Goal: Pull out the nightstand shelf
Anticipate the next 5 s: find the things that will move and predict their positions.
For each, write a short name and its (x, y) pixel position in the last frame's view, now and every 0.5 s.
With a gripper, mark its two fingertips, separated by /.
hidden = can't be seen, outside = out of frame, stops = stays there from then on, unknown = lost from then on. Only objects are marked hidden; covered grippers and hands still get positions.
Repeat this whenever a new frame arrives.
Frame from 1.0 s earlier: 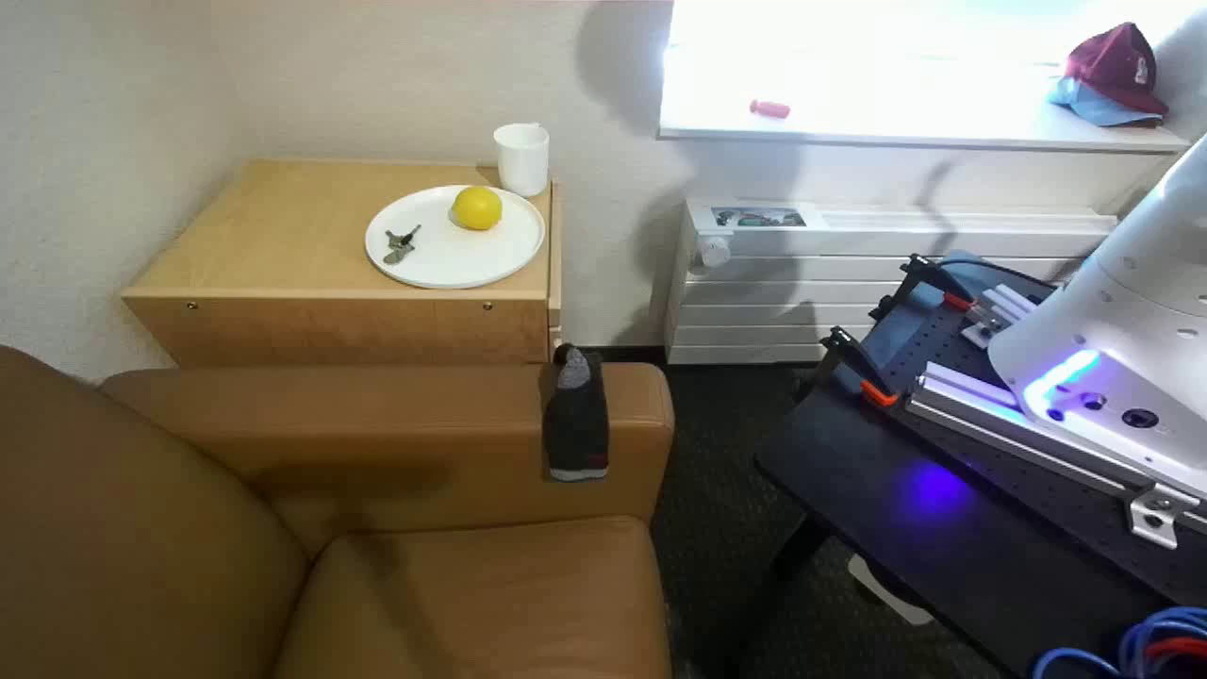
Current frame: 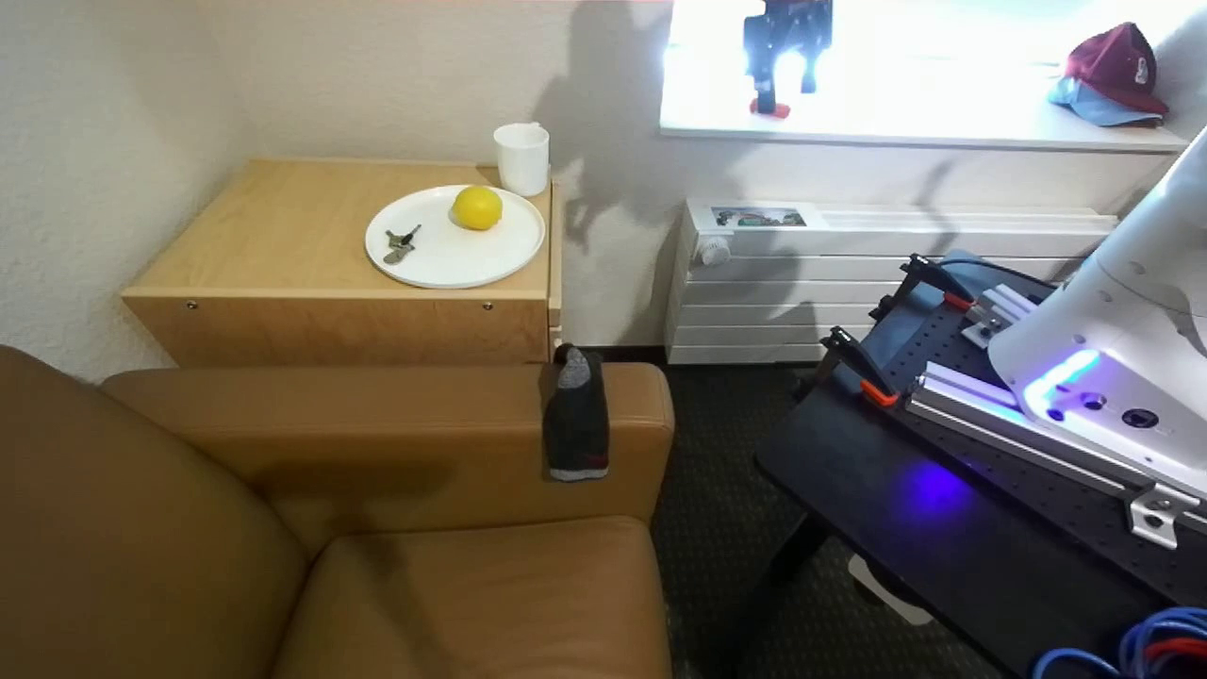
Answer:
black two-finger robot gripper: (766, 109)/(807, 92) (745, 125)/(793, 110) (680, 182)/(733, 174) (613, 234)/(670, 236) (587, 227)/(643, 240) (571, 226)/(623, 245) (561, 228)/(611, 249) (553, 237)/(604, 258) (551, 239)/(600, 260) (554, 239)/(603, 258) (574, 232)/(625, 248)

